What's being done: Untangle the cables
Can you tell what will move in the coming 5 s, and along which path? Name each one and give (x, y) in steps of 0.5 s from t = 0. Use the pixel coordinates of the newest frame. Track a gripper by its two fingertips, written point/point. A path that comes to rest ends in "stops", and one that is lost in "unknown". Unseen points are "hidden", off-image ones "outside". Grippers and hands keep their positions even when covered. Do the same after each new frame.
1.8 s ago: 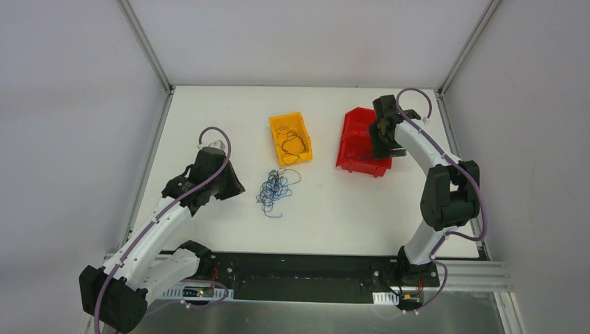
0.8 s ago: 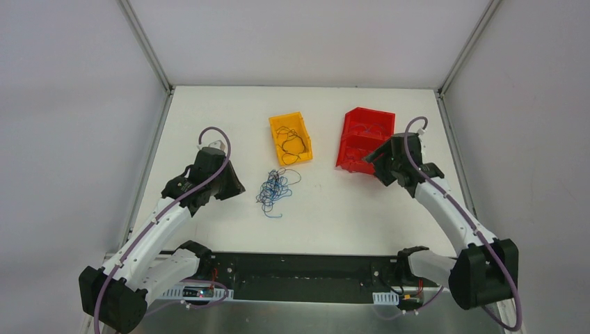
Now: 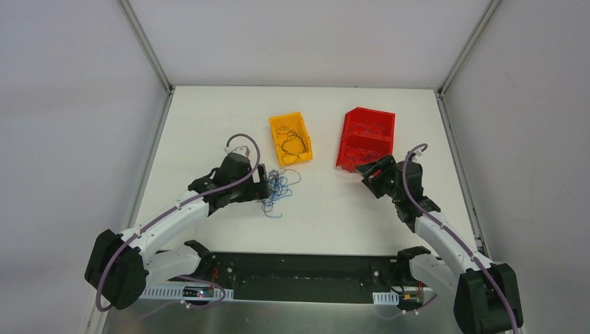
robot's left gripper: (246, 194)/(270, 191) (245, 189)/(268, 190) (246, 185)/(269, 187) (246, 186)/(269, 187) (246, 186)/(269, 187) (246, 186)/(269, 187) (246, 186)/(269, 187) (246, 186)/(269, 187) (246, 186)/(269, 187) (248, 192)/(272, 194) (262, 194)/(271, 195)
robot's right gripper: (356, 167)/(363, 178) (355, 175)/(361, 187) (353, 173)/(358, 180) (355, 165)/(357, 168) (354, 160)/(356, 162) (358, 151)/(358, 151) (372, 145)/(372, 145) (371, 155)/(371, 155) (378, 132)/(382, 148) (365, 139)/(379, 158) (354, 155)/(369, 168)

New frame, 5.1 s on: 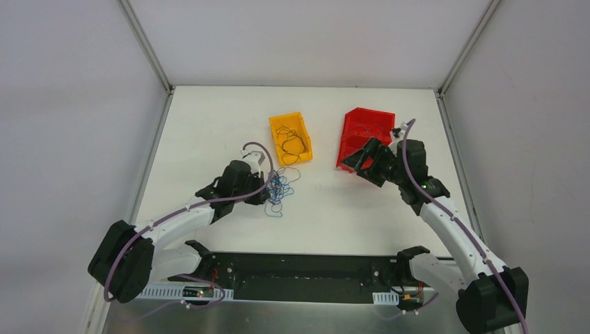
tangle of blue and dark cables: (278, 192) (283, 194) (278, 192) (276, 192) (279, 192) (288, 191) (272, 188) (258, 189) stops
blue cable: (282, 188) (288, 191) (283, 189) (281, 189) (291, 189) (323, 189) (342, 189) (310, 185) (301, 184) stops
black cable: (283, 179) (286, 182) (280, 182) (279, 182) (286, 184) (313, 188) (307, 188) (279, 192) (274, 194) stops
robot's left gripper: (270, 194)/(270, 194) (277, 196)/(277, 196) (266, 193)/(266, 193) (265, 193)/(265, 193) (262, 192)/(262, 192) (244, 189)/(245, 189) (210, 186)/(210, 186) (212, 190)/(213, 190) (227, 187)/(227, 187) (228, 184)/(229, 184) (229, 182)/(230, 182)
robot's right gripper: (342, 161)/(357, 171) (311, 185)/(324, 189) (296, 187)/(309, 188) (292, 189)/(301, 189) (309, 190)/(309, 190) (364, 182)/(364, 182) (404, 187)/(404, 187) (375, 185)/(385, 191) (323, 185)/(345, 188) (307, 167)/(327, 180) (295, 164)/(313, 179)

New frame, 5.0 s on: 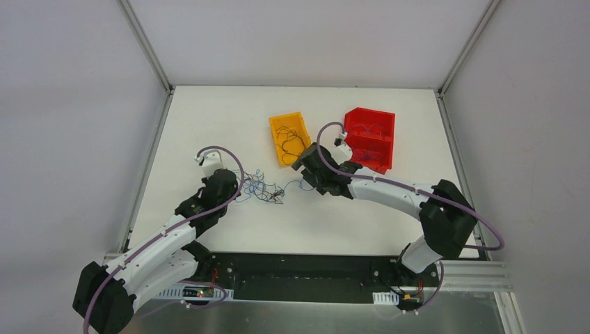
tangle of blue and dark cables: (255, 187) (255, 187) (255, 187) (260, 189) (267, 192) (275, 195) (277, 196) (277, 196) (280, 195) (267, 187) (244, 186)
blue cable: (300, 185) (300, 185) (300, 185) (301, 186) (303, 188) (306, 190) (307, 190) (308, 190) (318, 188) (343, 193) (397, 201)
black cable: (274, 194) (274, 194) (274, 194) (278, 193) (285, 193) (292, 192) (295, 193) (298, 193) (294, 188) (268, 174) (243, 168)
robot's left gripper: (229, 182)/(230, 182) (230, 183)/(231, 183) (231, 183)/(231, 183) (231, 183)/(232, 183) (232, 185)/(249, 183) (267, 182)/(282, 190) (291, 188)/(301, 197) (297, 191)/(300, 194) (286, 178)/(287, 178) (246, 163)/(246, 163) (234, 158)/(234, 157)
robot's right gripper: (296, 164)/(313, 180) (293, 165)/(306, 178) (304, 166)/(318, 181) (289, 173)/(302, 185) (298, 180)/(298, 180) (309, 177)/(309, 177) (311, 178)/(311, 178) (310, 179)/(310, 179) (332, 193)/(332, 193) (376, 200)/(376, 200) (405, 198)/(405, 198)

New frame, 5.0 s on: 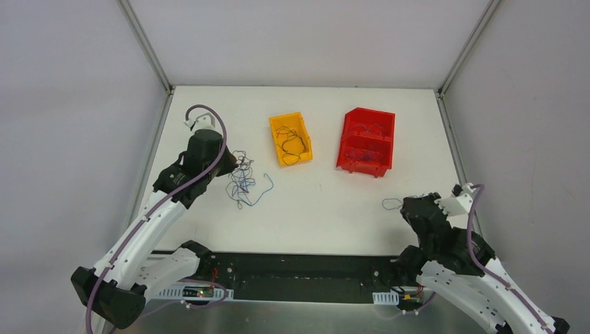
tangle of blue and dark cables: (244, 185) (245, 188) (245, 188) (245, 188) (246, 188) (249, 189) (251, 191) (253, 192) (256, 194) (262, 197) (267, 201)
blue cable: (399, 202) (351, 177) (351, 133) (362, 121) (362, 131) (361, 132) (363, 132) (365, 132) (367, 132) stops
black cable: (242, 168) (245, 175) (247, 176) (248, 176) (249, 178) (251, 182) (254, 184) (258, 185) (262, 187) (270, 191) (279, 195)
robot's left gripper: (234, 157)/(234, 157) (235, 177)/(235, 177) (236, 176)/(236, 176) (238, 176)/(238, 176) (237, 178)/(238, 178) (242, 183)/(242, 183) (244, 183)/(244, 183) (247, 184)/(247, 184) (253, 182)/(253, 182) (256, 185)/(257, 184) (271, 188)/(271, 188)
robot's right gripper: (407, 199)/(407, 199) (368, 153)/(368, 153) (371, 109)/(371, 109) (381, 99)/(381, 99) (383, 116)/(383, 116) (380, 130)/(380, 130) (381, 131)/(383, 133) (385, 110)/(391, 118) (367, 147)/(376, 154) (365, 155)/(375, 162) (354, 162)/(365, 169)

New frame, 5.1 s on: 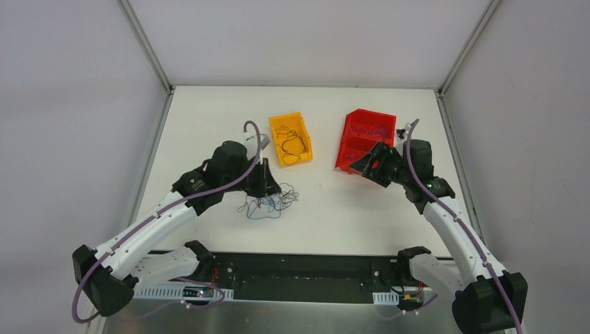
tangle of blue and dark cables: (268, 202) (284, 209) (290, 213) (292, 215) (291, 213) (303, 203) (311, 197) (308, 199) (306, 200) (316, 201) (326, 201)
black cable: (281, 196) (294, 193) (297, 188) (298, 185) (294, 182) (272, 172) (262, 166) (272, 168) (277, 170) (247, 169) (223, 167)
robot's left gripper: (280, 188)/(281, 188) (296, 180)/(296, 180) (294, 180)/(294, 180) (288, 173)/(289, 173) (287, 172)/(288, 172) (260, 156)/(261, 156) (225, 154)/(225, 154) (262, 159)/(262, 159) (269, 161)/(269, 161) (268, 160)/(268, 160) (217, 159)/(217, 158)
robot's right gripper: (351, 165)/(362, 172) (341, 172)/(353, 177) (321, 195)/(330, 196) (312, 208)/(322, 205) (293, 209)/(304, 204) (307, 198)/(307, 198) (375, 185)/(375, 185) (336, 190)/(353, 193) (298, 193)/(317, 184) (297, 178)/(297, 178) (361, 185)/(361, 185)

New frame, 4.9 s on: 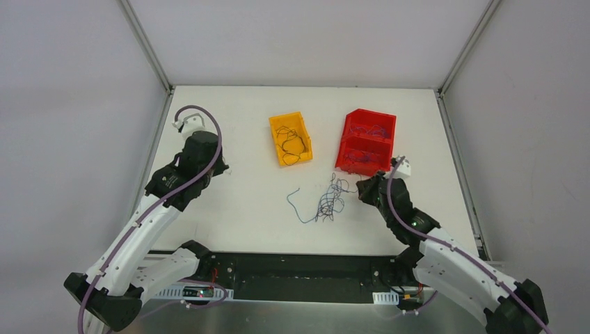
black cable: (221, 167) (240, 162) (264, 144) (280, 123) (285, 124) (287, 129) (290, 143) stops
robot's left gripper: (218, 158)/(219, 158) (226, 158)/(226, 158) (252, 136)/(252, 136) (269, 112)/(269, 112) (275, 110)/(275, 110) (281, 115)/(281, 115) (281, 134)/(282, 134) (279, 126)/(289, 125) (264, 132)/(289, 131) (254, 171)/(278, 172) (247, 175)/(270, 177)
robot's right gripper: (358, 182)/(358, 182) (364, 193)/(364, 193) (355, 200)/(355, 200) (353, 199)/(353, 199) (352, 200)/(352, 200) (351, 200)/(351, 200) (351, 200)/(351, 200) (351, 200)/(351, 200) (348, 198)/(348, 198) (346, 193)/(346, 193) (347, 189)/(347, 189)

